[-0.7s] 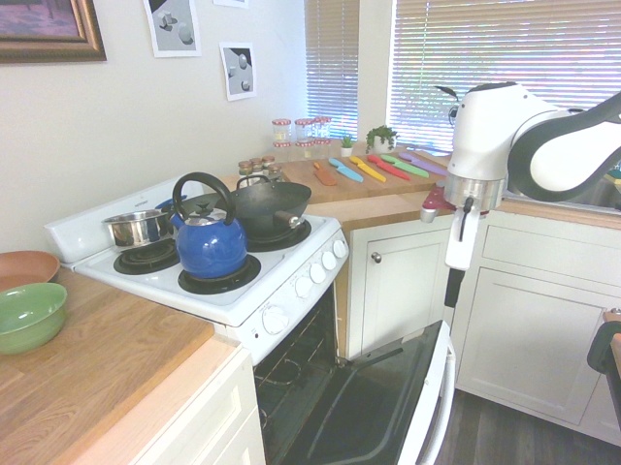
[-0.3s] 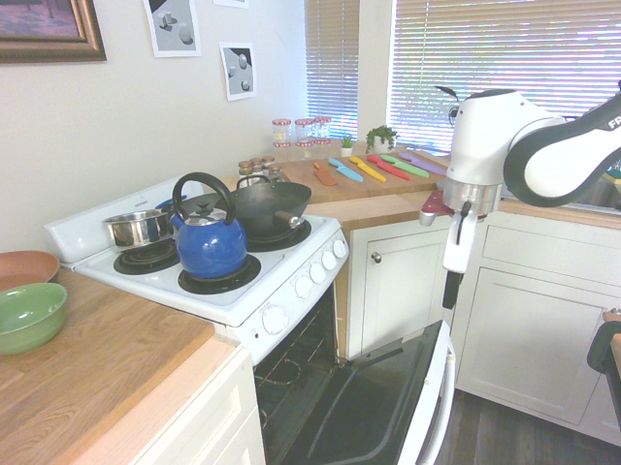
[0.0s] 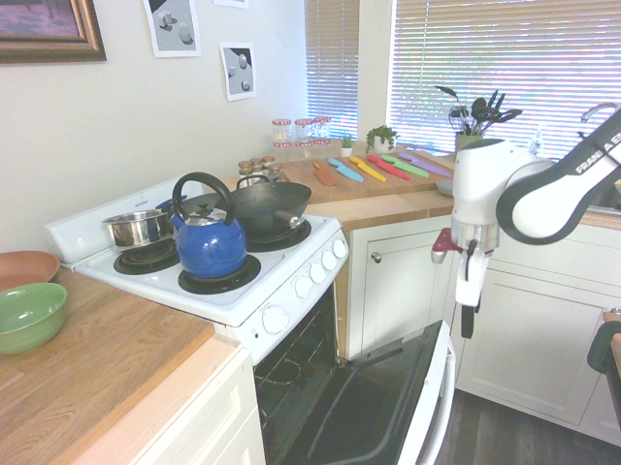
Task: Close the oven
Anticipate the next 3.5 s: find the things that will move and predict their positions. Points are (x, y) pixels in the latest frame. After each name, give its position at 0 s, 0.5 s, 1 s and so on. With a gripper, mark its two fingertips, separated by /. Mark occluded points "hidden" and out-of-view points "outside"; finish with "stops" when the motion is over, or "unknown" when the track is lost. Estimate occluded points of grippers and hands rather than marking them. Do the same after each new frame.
white oven door: (376, 409) (376, 409) (376, 409) (376, 409) (376, 409) (369, 408) (342, 406) (310, 401)
robot gripper: (467, 337)/(476, 312) (458, 369)/(466, 343) (456, 394)/(462, 368) (461, 413)/(466, 385) (454, 427)/(459, 398) (434, 421)/(441, 394) (396, 402)/(408, 377) (337, 389)/(351, 365)

